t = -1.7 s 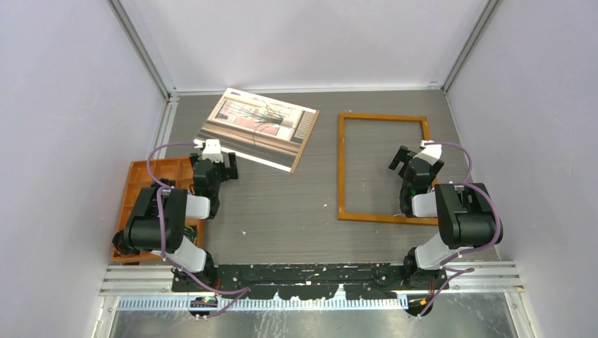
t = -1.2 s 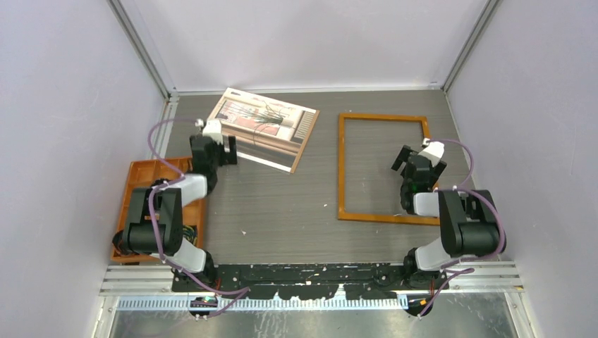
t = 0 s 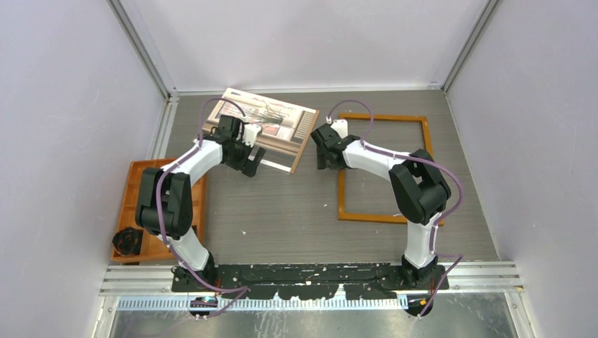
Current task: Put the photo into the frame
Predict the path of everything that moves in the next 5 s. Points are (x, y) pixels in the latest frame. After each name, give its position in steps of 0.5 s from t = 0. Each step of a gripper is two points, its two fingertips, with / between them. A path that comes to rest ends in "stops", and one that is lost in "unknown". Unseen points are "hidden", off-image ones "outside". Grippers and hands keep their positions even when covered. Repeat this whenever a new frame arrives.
wooden picture frame: (386, 167) (371, 163) (355, 160) (340, 157) (322, 154) (304, 151) (341, 160) (355, 167) (353, 172) (347, 177) (342, 185)
robot's left gripper: (233, 162)/(254, 173) (244, 165)/(263, 179) (246, 162)/(266, 175) (238, 148)/(260, 153) (244, 151)/(265, 154) (265, 165)/(286, 174) (273, 168)/(294, 179) (275, 165)/(294, 179) (271, 165)/(289, 180) (270, 164)/(287, 181) (273, 167)/(288, 187)
robot's right gripper: (329, 164)/(352, 164) (334, 167)/(344, 166) (324, 163)/(329, 164) (297, 133)/(301, 135) (278, 119)/(280, 123) (303, 121)/(303, 126) (345, 131)/(349, 145) (364, 148)/(381, 162) (371, 174)/(389, 184) (370, 194)/(384, 202) (373, 207)/(388, 214)

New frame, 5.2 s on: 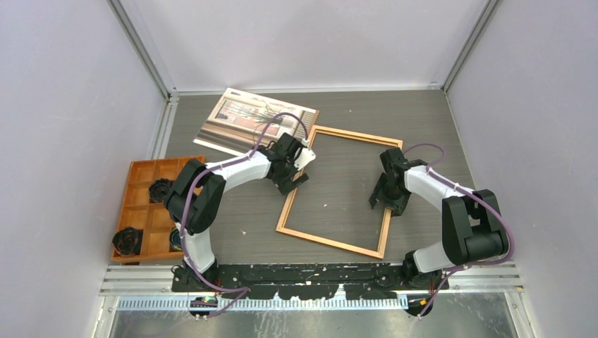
wooden picture frame: (341, 189) (349, 190) (351, 182) stops
robot's left gripper: (273, 170)/(287, 190) (283, 179)/(295, 201) (270, 167)/(285, 185) (205, 123)/(229, 130) (175, 122)/(199, 123) (176, 123)/(200, 124) (182, 127)/(203, 128) (211, 126)/(229, 131) (220, 126)/(237, 134) (222, 135)/(239, 145) (223, 135)/(238, 146)
robot's right gripper: (373, 207)/(389, 215) (378, 195)/(402, 207) (380, 171)/(405, 183) (311, 153)/(337, 158) (270, 157)/(293, 161) (281, 150)/(303, 156) (284, 135)/(306, 142) (285, 131)/(306, 138) (290, 125)/(308, 134) (288, 129)/(305, 138) (289, 129)/(303, 142)

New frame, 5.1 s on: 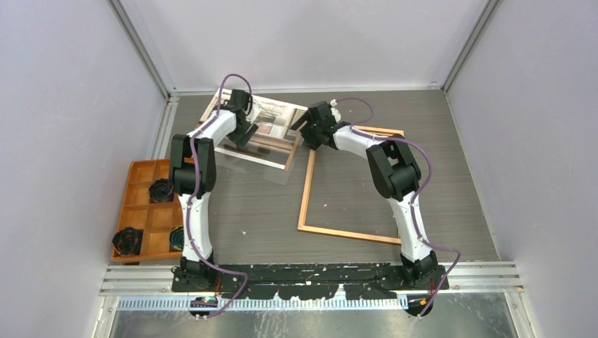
clear plastic sheet: (251, 140) (252, 138) (252, 136) (278, 134) (309, 148) (323, 177) (324, 182) (325, 182) (325, 182) (323, 182) (317, 181)
robot's left gripper: (224, 135)/(239, 146) (225, 136)/(240, 147) (227, 138)/(241, 150) (225, 124)/(244, 137) (232, 130)/(251, 143) (238, 155)/(253, 171) (235, 156)/(251, 172) (237, 166)/(254, 180) (240, 167)/(257, 181) (246, 161)/(262, 175) (246, 160)/(263, 174)
robot's right gripper: (290, 129)/(302, 142) (282, 118)/(289, 133) (284, 125)/(287, 130) (295, 133)/(295, 133) (357, 153)/(357, 153) (354, 202)/(369, 215) (349, 159)/(374, 172) (356, 139)/(374, 154) (351, 143)/(365, 157) (351, 161)/(364, 175) (347, 174)/(357, 189)

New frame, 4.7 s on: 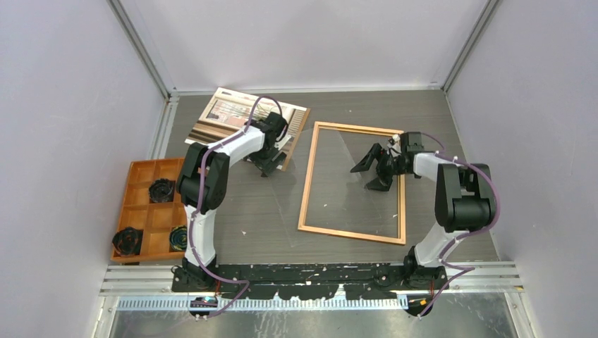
clear plastic sheet: (318, 182) (316, 181) (315, 180) (313, 178) (324, 177) (337, 175) (345, 174) stops
robot's left gripper: (246, 160)/(263, 174) (247, 160)/(263, 174) (248, 159)/(263, 174) (249, 160)/(264, 175) (250, 160)/(265, 175) (255, 154)/(271, 169) (270, 145)/(286, 160) (286, 149)/(301, 162) (296, 154)/(311, 166) (300, 159)/(312, 169) (303, 163)/(309, 168)
robot's right gripper: (351, 171)/(364, 186) (341, 176)/(350, 191) (334, 178)/(340, 187) (341, 180)/(347, 185) (339, 183)/(340, 184) (363, 177)/(363, 177) (376, 180)/(376, 180) (379, 177)/(379, 177) stops

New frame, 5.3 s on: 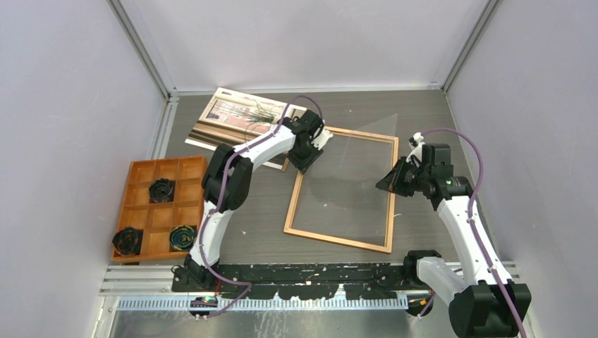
clear plastic sheet: (348, 176) (344, 173) (343, 154) (341, 161) (340, 171) (339, 181) (341, 181) (342, 182) (340, 178) (338, 176) (336, 174)
robot's left gripper: (298, 168)/(303, 173) (290, 167)/(302, 177) (244, 124)/(259, 130) (243, 140)/(258, 146) (246, 145)/(260, 151) (253, 149)/(267, 156) (253, 150)/(267, 158) (254, 152)/(268, 159) (258, 154)/(271, 162) (267, 168)/(279, 177) (273, 171)/(285, 180)
robot's right gripper: (378, 185)/(378, 185) (373, 177)/(373, 177) (367, 151)/(367, 151) (364, 166)/(364, 166) (366, 185)/(366, 185) (368, 187)/(368, 187) (371, 187)/(371, 187) (373, 189)/(373, 189) (370, 181)/(370, 181) (364, 174)/(364, 174) (361, 173)/(361, 173)

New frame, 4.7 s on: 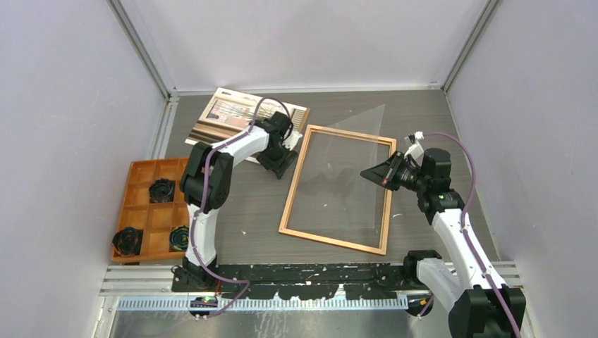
clear plastic sheet: (337, 175) (336, 173) (334, 171) (331, 169) (332, 170) (334, 173) (336, 175) (337, 179) (339, 184) stops
robot's right gripper: (363, 173)/(363, 173) (361, 171)/(361, 171) (357, 170)/(357, 170) (352, 170)/(352, 170) (351, 170)/(351, 170) (358, 177)/(358, 177) (361, 181)/(361, 181) (362, 187)/(363, 187) (358, 188)/(364, 191) (353, 187)/(373, 195) (357, 190)/(378, 198)

